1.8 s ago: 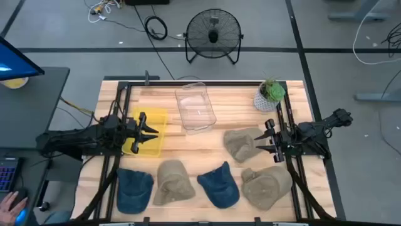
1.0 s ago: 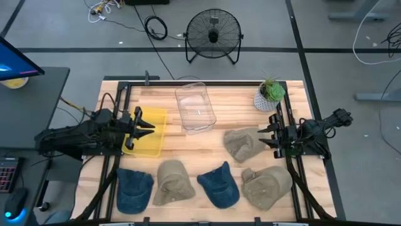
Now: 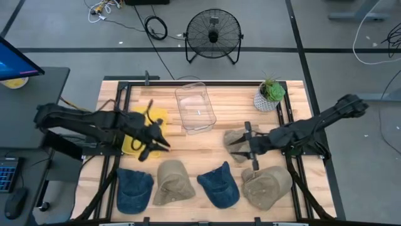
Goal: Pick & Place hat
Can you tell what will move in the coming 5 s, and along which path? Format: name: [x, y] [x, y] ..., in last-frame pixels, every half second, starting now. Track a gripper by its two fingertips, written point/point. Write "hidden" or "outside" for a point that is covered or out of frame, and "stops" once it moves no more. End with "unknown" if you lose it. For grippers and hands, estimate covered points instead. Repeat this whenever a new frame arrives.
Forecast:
tan cap: [173, 184] [173, 184] [173, 184] [173, 185] [174, 185] [171, 170] [157, 145] [140, 125] [145, 129] [150, 130] [151, 130]
robot's left gripper: [170, 148]/[169, 152] [174, 171]/[173, 174] [176, 175]/[175, 179] [174, 178]/[173, 185] [173, 175]/[172, 182] [178, 175]/[178, 175] [160, 137]/[160, 137] [143, 121]/[143, 121] [155, 124]/[155, 124] [153, 123]/[153, 126] [154, 119]/[154, 126]

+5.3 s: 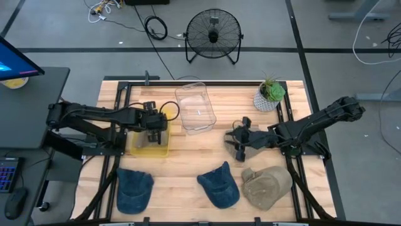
tan cap: [244, 144] [244, 144] [243, 144] [241, 148] [222, 148] [209, 152] [208, 157] [207, 159] [198, 162] [176, 150] [157, 129]
robot's left gripper: [159, 116]/[160, 124] [174, 116]/[176, 124] [175, 116]/[177, 124] [179, 123]/[180, 131] [198, 127]/[199, 136] [205, 139]/[205, 147] [203, 140]/[203, 148] [202, 145]/[202, 146] [196, 150]/[196, 151] [170, 142]/[170, 142] [146, 117]/[147, 118]
robot's right gripper: [225, 140]/[227, 134] [242, 132]/[246, 128] [243, 136]/[247, 133] [239, 139]/[239, 138] [222, 137]/[222, 136] [204, 142]/[205, 142] [203, 148]/[203, 147] [203, 147]/[203, 146] [205, 152]/[206, 146] stops

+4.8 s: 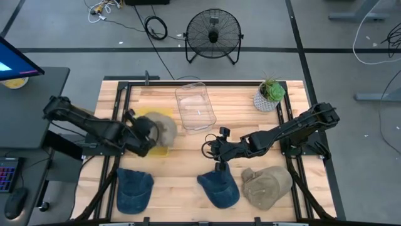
tan cap: [267, 186] [267, 186] [267, 186] [267, 186] [267, 186] [267, 186] [267, 186] [265, 183] [257, 185] [242, 176] [222, 158]
robot's left gripper: [152, 123]/[152, 124] [147, 120]/[147, 120] [144, 125]/[145, 126] [144, 126]/[148, 132] [159, 127]/[163, 135] [166, 132]/[169, 140] [166, 132]/[169, 140] [166, 132]/[169, 140] [166, 132]/[169, 140] [172, 133]/[174, 142] [191, 137]/[193, 147]
robot's right gripper: [207, 152]/[209, 145] [207, 152]/[209, 145] [207, 152]/[208, 145] [207, 152]/[208, 145] [210, 157]/[211, 150] [246, 178]/[248, 171] [265, 182]/[270, 177] [270, 175]/[272, 174] [263, 177]/[263, 177] [251, 173]/[251, 173] [219, 149]/[219, 149]

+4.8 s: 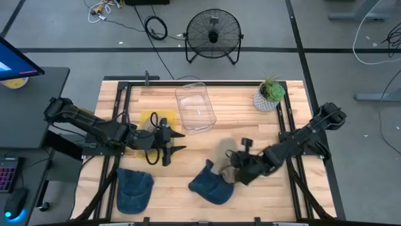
tan cap: [226, 160] [215, 154] [207, 150] [207, 151] [202, 149] [184, 141] [160, 133] [159, 136] [157, 136] stops
robot's left gripper: [184, 136]/[186, 146] [203, 137]/[205, 147] [207, 141]/[209, 150] [204, 143]/[205, 150] [203, 148]/[203, 148] [183, 136]/[183, 136] [155, 127]/[155, 127] [147, 133]/[147, 133] [143, 130]/[146, 135] [157, 127]/[160, 132] [148, 136]/[148, 136]
robot's right gripper: [231, 157]/[231, 157] [213, 146]/[213, 146] [208, 143]/[208, 143] [207, 148]/[207, 148] [208, 152]/[209, 148] [210, 157]/[211, 149] stops

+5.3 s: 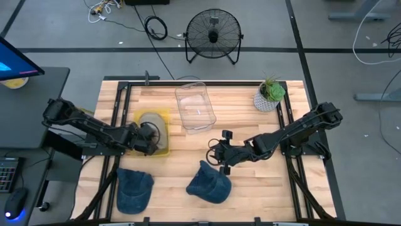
blue cap: [210, 184] [210, 184] [210, 184] [210, 184] [209, 183] [205, 157] [201, 125] [196, 100] [194, 109] [194, 112] [194, 113]
robot's left gripper: [149, 138]/[149, 138] [149, 134]/[151, 137] [155, 127]/[159, 134] [165, 130]/[168, 137] [177, 139]/[178, 148] [174, 140]/[176, 148] [175, 140]/[176, 148] [176, 140]/[177, 148] [176, 140]/[177, 148] [176, 140]/[177, 148] [163, 157]/[163, 166]
robot's right gripper: [210, 156]/[211, 148] [211, 158]/[211, 150] [213, 182]/[210, 174] [213, 189]/[209, 180] [214, 189]/[210, 183] [211, 178]/[211, 177] [209, 115]/[209, 114] [194, 107]/[194, 107] [193, 116]/[193, 115] [193, 116]/[193, 111] [189, 126]/[189, 120]

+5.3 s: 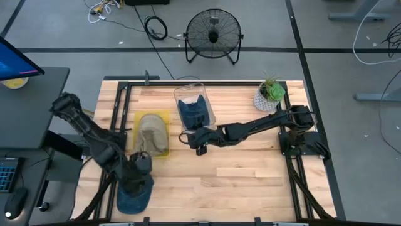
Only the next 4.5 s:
blue cap: [134, 190] [135, 191] [136, 191] [154, 184] [171, 177] [187, 169] [194, 165] [201, 165] [207, 143] [212, 108]
robot's left gripper: [149, 175]/[150, 183] [137, 186]/[138, 194] [137, 189]/[139, 197] [154, 187]/[154, 187] [177, 175]/[177, 176] [188, 170]/[188, 171] [191, 169]/[191, 169] [191, 165]/[191, 171] [192, 162]/[192, 170] [192, 162]/[191, 170]
robot's right gripper: [188, 134]/[187, 128] [188, 137]/[187, 130] [187, 137]/[187, 130] [183, 153]/[182, 147] [188, 177]/[184, 169] [196, 173]/[191, 162] [197, 168]/[195, 164] [203, 170]/[203, 170] [224, 156]/[224, 155] [228, 116]/[228, 115]

